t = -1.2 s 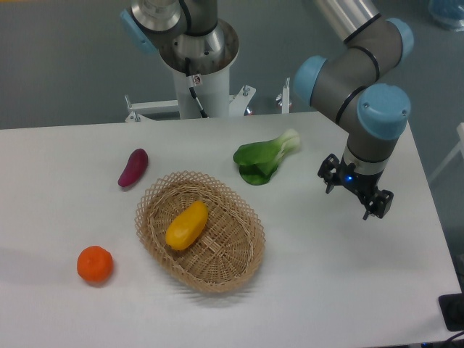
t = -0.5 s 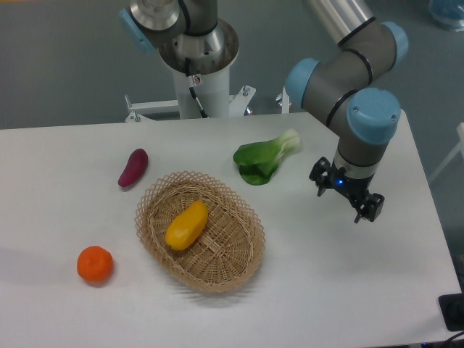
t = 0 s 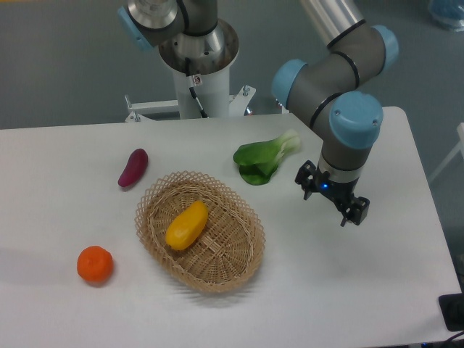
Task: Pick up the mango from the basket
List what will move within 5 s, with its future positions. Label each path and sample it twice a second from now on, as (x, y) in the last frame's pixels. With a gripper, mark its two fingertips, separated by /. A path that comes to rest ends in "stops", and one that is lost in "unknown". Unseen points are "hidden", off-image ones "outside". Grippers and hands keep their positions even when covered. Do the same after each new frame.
yellow mango: (187, 225) (187, 225) (187, 225) (187, 225) (187, 225) (187, 226) (186, 227) (186, 229) (195, 232) (214, 237) (257, 236)
gripper: (344, 222)/(310, 198) (308, 224)/(274, 201) (283, 230)/(247, 210) (232, 231)/(201, 208) (215, 227)/(181, 210) (205, 228)/(172, 211) (206, 231)/(172, 214) (203, 232)/(180, 221) (199, 231)/(188, 226) (225, 238)/(213, 233) (268, 235)/(255, 230)

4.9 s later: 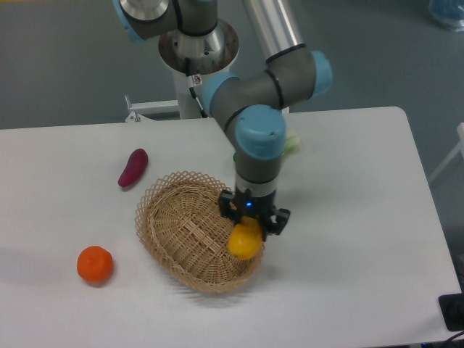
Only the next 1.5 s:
yellow mango: (246, 237) (292, 233) (317, 221) (332, 212)
gripper: (257, 236)/(244, 232) (305, 233)/(292, 230) (326, 223)/(312, 218) (349, 211)/(335, 205)

